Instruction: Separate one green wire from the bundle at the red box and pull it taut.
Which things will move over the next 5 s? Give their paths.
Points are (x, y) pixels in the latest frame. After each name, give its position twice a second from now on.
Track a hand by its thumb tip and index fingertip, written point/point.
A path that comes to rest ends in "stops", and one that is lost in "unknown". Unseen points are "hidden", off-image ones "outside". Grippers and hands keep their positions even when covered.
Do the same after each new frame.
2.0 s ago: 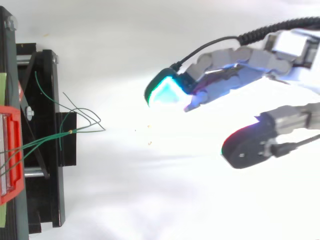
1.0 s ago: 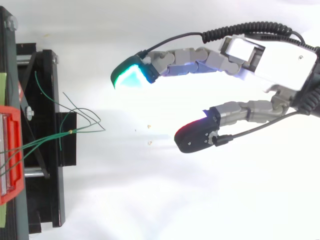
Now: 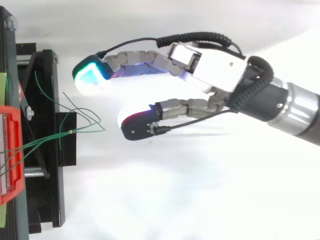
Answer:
green wire bundle: (62, 131) (62, 132) (62, 136) (64, 137) (63, 134) (62, 133) (67, 139) (75, 149) (70, 152) (73, 154) (82, 163)
five-fingered robot hand: (121, 125)/(79, 87) (103, 147)/(62, 114) (97, 171)/(54, 139) (97, 180)/(53, 146) (98, 175)/(54, 142) (98, 167)/(55, 136) (96, 176)/(55, 145) (89, 193)/(53, 162) (96, 185)/(68, 159) (98, 178)/(77, 159) (97, 186)/(83, 177)

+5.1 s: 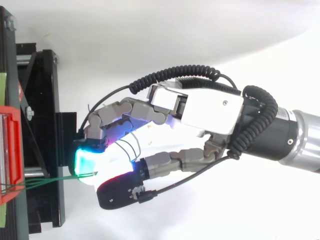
green wire bundle: (84, 165) (86, 169) (86, 157) (88, 156) (89, 155) (89, 157) (90, 155) (90, 157) (91, 158) (92, 158) (92, 162)
five-fingered robot hand: (97, 188)/(85, 180) (101, 200)/(88, 184) (89, 183)/(81, 170) (90, 183)/(82, 169) (92, 185)/(82, 168) (94, 190)/(83, 170) (87, 187)/(81, 167) (86, 187)/(82, 170) (85, 188)/(84, 172) (83, 182)/(87, 173) (86, 191)/(88, 173)

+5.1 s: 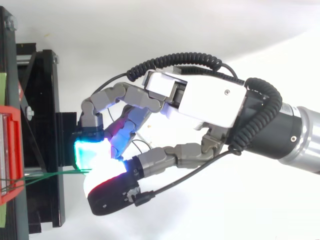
green wire bundle: (91, 163) (93, 156) (95, 150) (98, 151) (97, 152) (98, 153) (98, 164) (97, 176) (99, 170) (101, 163) (104, 156)
five-fingered robot hand: (86, 193)/(88, 173) (87, 177)/(91, 164) (97, 147)/(96, 148) (103, 146)/(95, 141) (100, 148)/(89, 138) (101, 153)/(84, 142) (99, 186)/(82, 170) (95, 218)/(82, 198) (96, 198)/(85, 188) (102, 181)/(94, 174) (107, 164)/(103, 160)

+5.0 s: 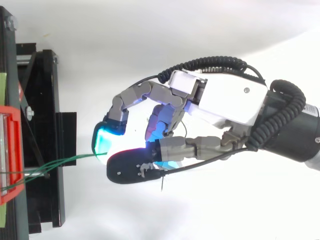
five-fingered robot hand: (107, 164)/(103, 160) (103, 177)/(97, 167) (101, 187)/(95, 172) (102, 188)/(96, 175) (102, 194)/(96, 176) (100, 187)/(99, 176) (102, 191)/(101, 177) (103, 193)/(102, 178) (100, 184)/(104, 176) (100, 182)/(106, 174) (101, 185)/(106, 172)

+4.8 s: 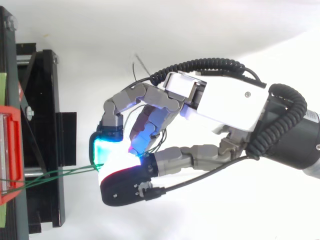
five-fingered robot hand: (101, 184)/(106, 173) (102, 187)/(105, 172) (98, 175)/(104, 170) (96, 174)/(103, 169) (102, 167)/(103, 156) (101, 165)/(99, 156) (101, 171)/(101, 159) (101, 172)/(102, 159) stops

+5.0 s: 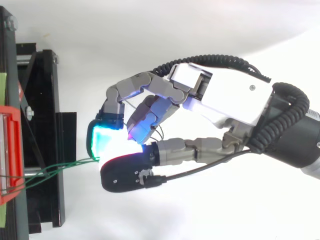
green wire bundle: (99, 154) (101, 152) (100, 151) (99, 151) (99, 151) (101, 154) (104, 158) (106, 162) (105, 168) stops
five-fingered robot hand: (101, 170)/(103, 160) (104, 181)/(103, 160) (106, 183)/(103, 159) (105, 178)/(102, 158) (102, 171)/(102, 158) (102, 171)/(102, 160) (103, 175)/(101, 162) (104, 179)/(100, 164) (112, 196)/(104, 179) (129, 203)/(125, 189) (119, 205)/(114, 190)

